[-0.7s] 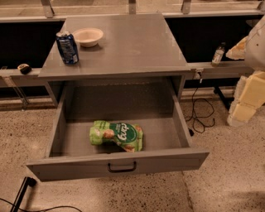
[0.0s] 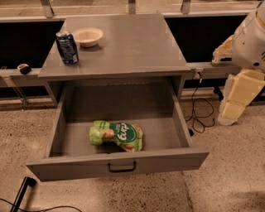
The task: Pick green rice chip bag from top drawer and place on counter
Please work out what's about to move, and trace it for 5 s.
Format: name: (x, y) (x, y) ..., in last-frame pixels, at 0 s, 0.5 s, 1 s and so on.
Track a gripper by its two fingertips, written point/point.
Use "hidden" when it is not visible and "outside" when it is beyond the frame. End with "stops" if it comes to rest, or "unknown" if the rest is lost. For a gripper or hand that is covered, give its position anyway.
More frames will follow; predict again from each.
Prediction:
green rice chip bag: (118, 136) (118, 136) (118, 136) (118, 136) (118, 136) (118, 136) (118, 136) (118, 136) (117, 136) (120, 132) (130, 116)
robot gripper: (224, 123)/(214, 55) (149, 125)/(144, 65) (121, 126)/(116, 73) (117, 127)/(111, 79) (113, 128)/(105, 85) (112, 130)/(108, 89) (106, 133)/(102, 102) (104, 141)/(99, 111) (102, 146)/(98, 122) (105, 142)/(102, 123) (116, 122)/(112, 105)

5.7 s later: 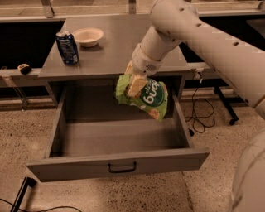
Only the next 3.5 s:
green rice chip bag: (143, 96) (144, 90) (140, 73) (136, 47) (135, 35) (133, 34) (132, 39) (132, 39)
robot gripper: (130, 95)/(125, 82) (130, 90)/(126, 75) (126, 73)/(122, 57) (122, 46)/(119, 30) (122, 30)/(119, 18) (121, 28)/(121, 17) (121, 31)/(121, 21) (122, 31)/(122, 21)

